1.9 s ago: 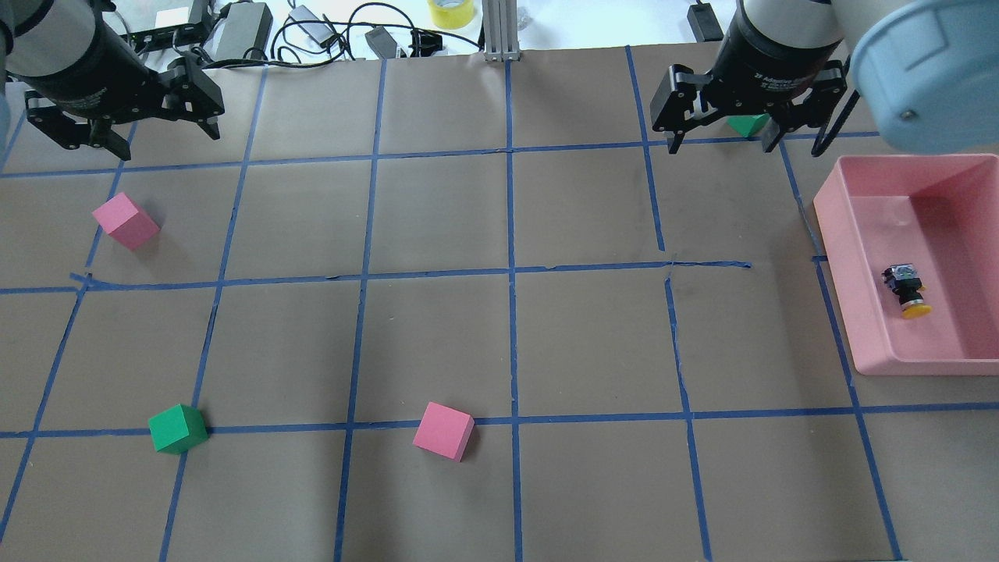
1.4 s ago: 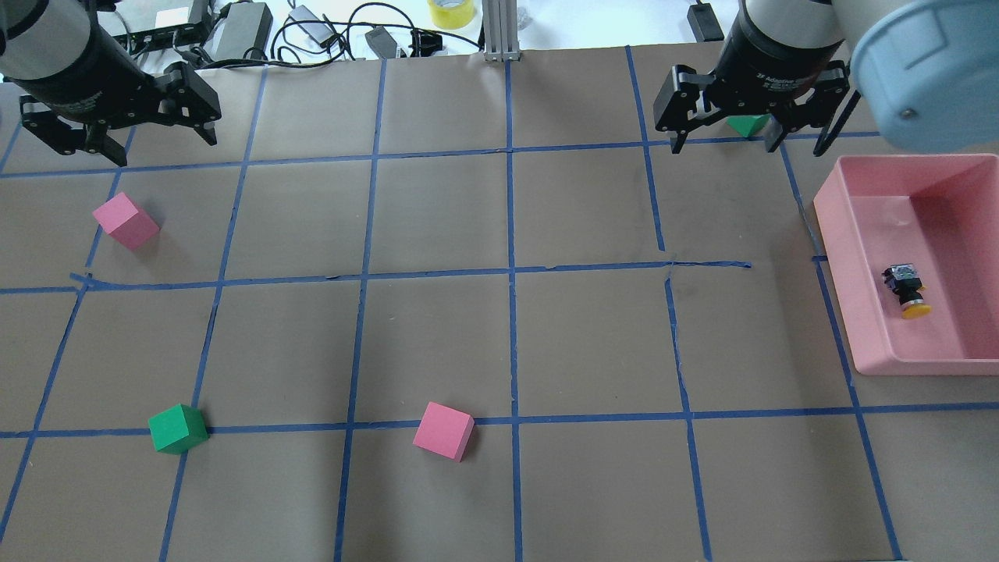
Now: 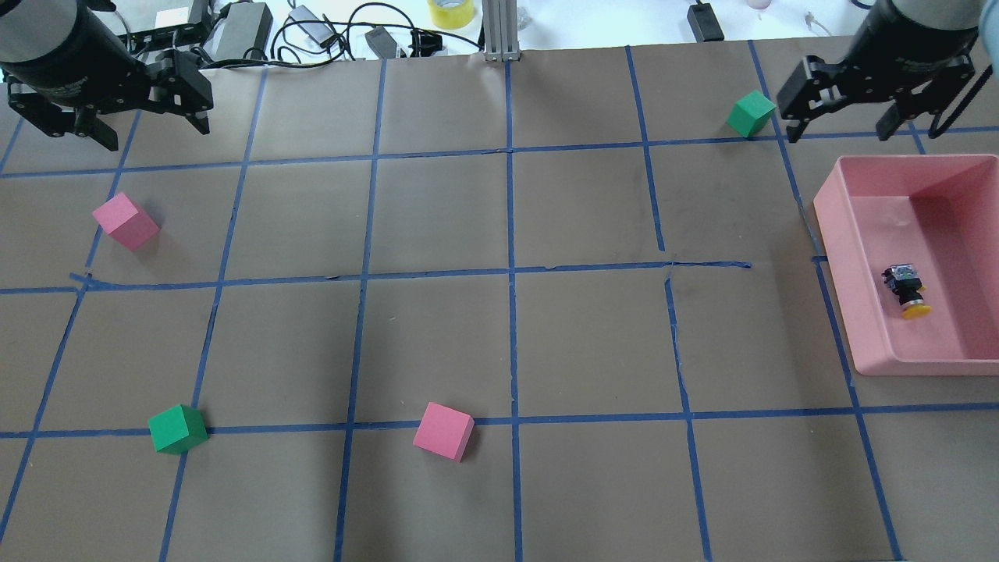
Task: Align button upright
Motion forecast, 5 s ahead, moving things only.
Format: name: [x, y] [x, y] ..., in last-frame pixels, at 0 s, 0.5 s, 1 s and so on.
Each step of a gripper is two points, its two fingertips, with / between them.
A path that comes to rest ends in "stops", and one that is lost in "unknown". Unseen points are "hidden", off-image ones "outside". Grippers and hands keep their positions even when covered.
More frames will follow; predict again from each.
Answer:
robot's left gripper: [117, 142]/[202, 126] [119, 142]/[204, 125] [124, 151]/[209, 134] [134, 156]/[216, 138] [181, 154]/[258, 133] [217, 162]/[296, 151] stops
robot's right gripper: [793, 136]/[877, 134] [898, 151]/[974, 148] [893, 166]/[965, 161] [900, 170]/[970, 163] [894, 182]/[963, 175] [903, 204]/[969, 200] [907, 221]/[972, 219] [909, 222]/[973, 220] [908, 225]/[972, 223] [903, 229]/[967, 228] [899, 261]/[959, 261]

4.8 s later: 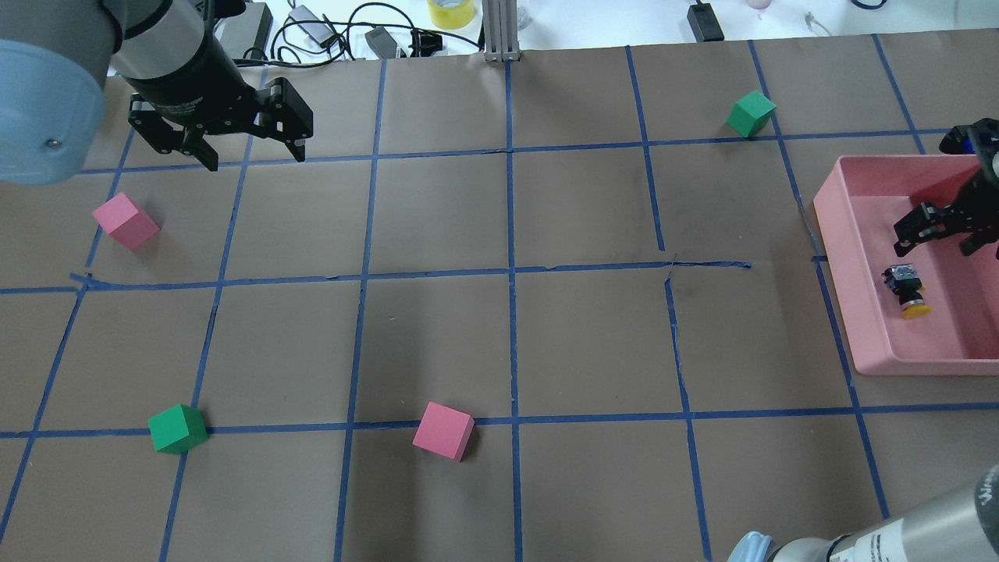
robot's right gripper: [901, 250]/[963, 249] [896, 268]/[956, 269] [897, 267]/[958, 267] [895, 268]/[954, 268] [879, 266]/[936, 268] [874, 265]/[930, 267] [874, 269]/[929, 270] [879, 273]/[931, 274] [878, 274]/[930, 275] [888, 281]/[927, 281] [902, 281]/[928, 281]

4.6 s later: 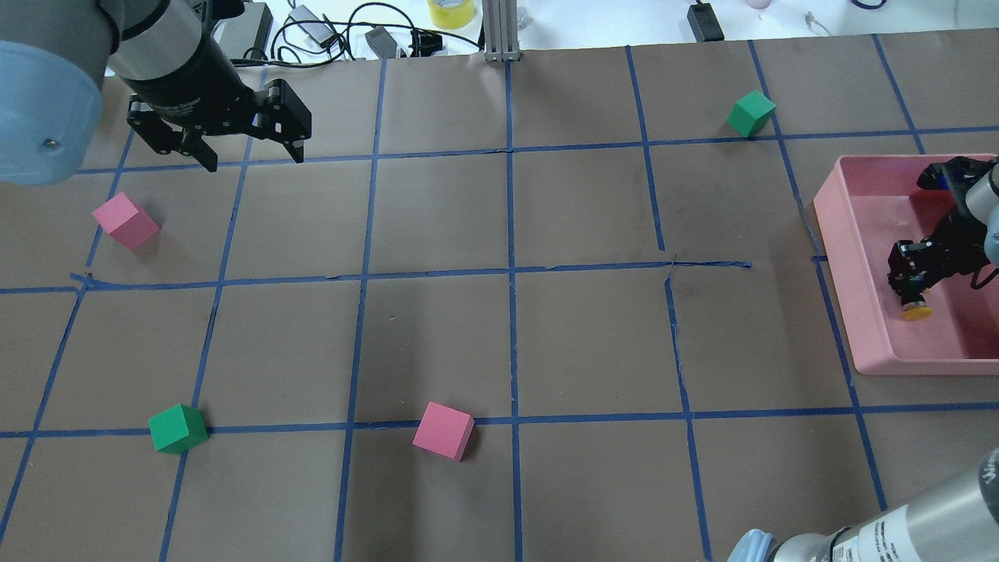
black push button with yellow cap: [908, 292] [918, 289] [923, 277] [908, 220] [869, 176] [716, 198] [563, 220] [522, 241] [486, 261] [492, 266] [497, 270]
robot's right gripper: [894, 283]/[927, 283] [904, 280]/[930, 279] [917, 265]/[944, 264] [930, 201]/[959, 198] [856, 156]/[886, 153] [687, 166]/[717, 166] [553, 207]/[580, 210] [486, 241]/[511, 243] [474, 251]/[498, 250] [484, 258]/[508, 256] [485, 262]/[509, 259]

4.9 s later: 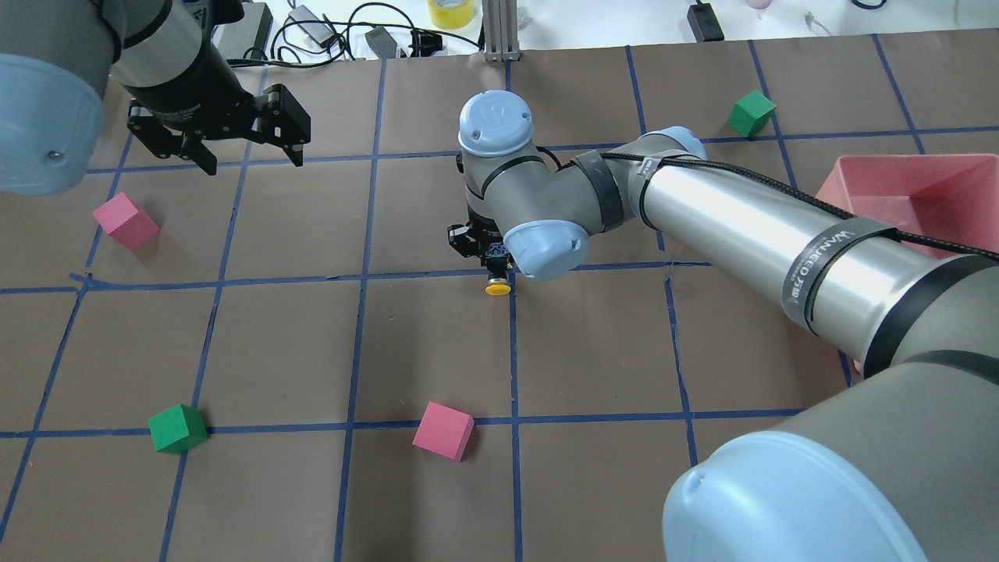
robot's left gripper: [215, 167]/[295, 158] [210, 163]/[291, 156] [210, 161]/[291, 155] [213, 156]/[293, 154] [215, 160]/[295, 158] [220, 162]/[300, 156] [269, 162]/[346, 155] [360, 187]/[428, 181] [416, 235]/[478, 228] [452, 263]/[508, 255] [466, 281]/[519, 272]
robot's right gripper: [485, 262]/[509, 259] [485, 263]/[509, 260] [488, 269]/[511, 266] [486, 271]/[510, 267] [484, 270]/[511, 266] [473, 244]/[524, 235] [534, 217]/[597, 207] [609, 209]/[683, 195] [671, 171]/[754, 157] [699, 124]/[789, 109] [695, 118]/[785, 103]

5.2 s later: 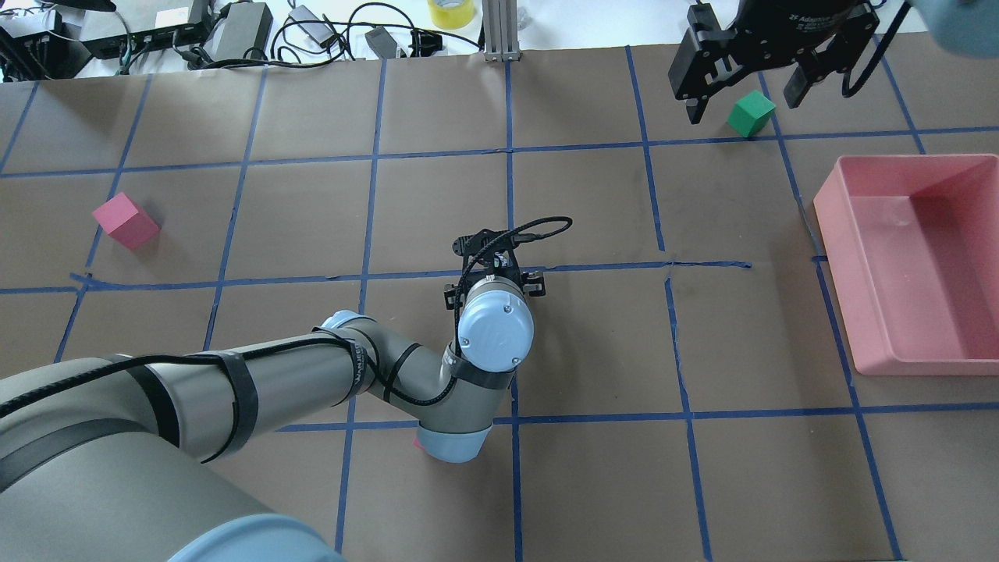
black push button with yellow cap: hidden hidden hidden [460, 222] [477, 214] [498, 223] [498, 228] [497, 248] stops
robot's left gripper: [467, 282]/[519, 274] [481, 275]/[506, 272] [478, 247]/[502, 244] [447, 215]/[471, 210] [467, 215]/[486, 199] [494, 233]/[504, 210] [490, 234]/[497, 212] [495, 258]/[501, 236] [495, 262]/[502, 240] [482, 243]/[497, 192] [441, 195]/[465, 139]

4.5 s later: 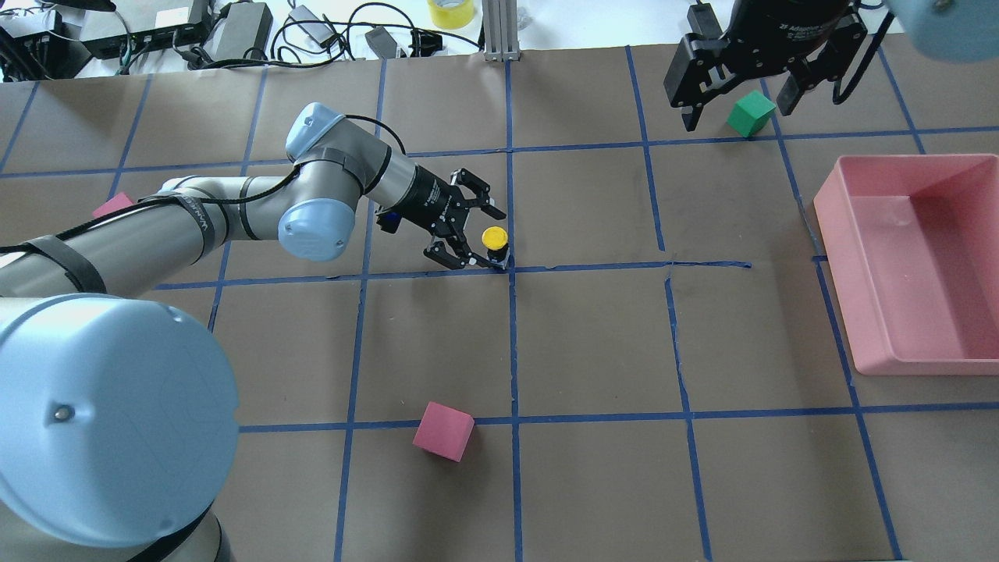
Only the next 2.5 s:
robot's left gripper: [481, 242]/[497, 191] [441, 194]/[464, 139] [379, 171]/[422, 115] [312, 177]/[378, 140] [254, 167]/[329, 154] [253, 149]/[330, 139]

